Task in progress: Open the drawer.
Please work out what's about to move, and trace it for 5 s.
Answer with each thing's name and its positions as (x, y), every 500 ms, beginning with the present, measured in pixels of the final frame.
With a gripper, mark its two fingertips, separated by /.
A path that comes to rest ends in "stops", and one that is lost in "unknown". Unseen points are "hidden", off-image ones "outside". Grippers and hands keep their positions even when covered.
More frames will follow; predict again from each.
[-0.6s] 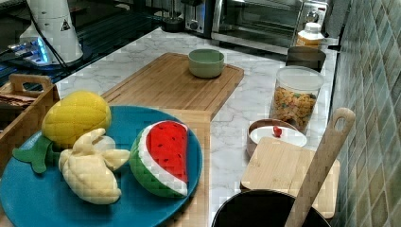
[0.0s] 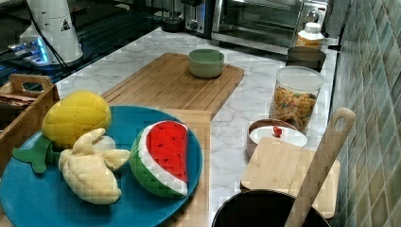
black robot gripper: outside outside (172, 32)/(177, 22) (164, 43)/(170, 32) (151, 62)/(158, 50) (137, 80)/(147, 67) (121, 92)/(135, 79) (105, 104)/(123, 92) (110, 109)/(129, 98) (118, 113)/(137, 101) (120, 114)/(133, 104)

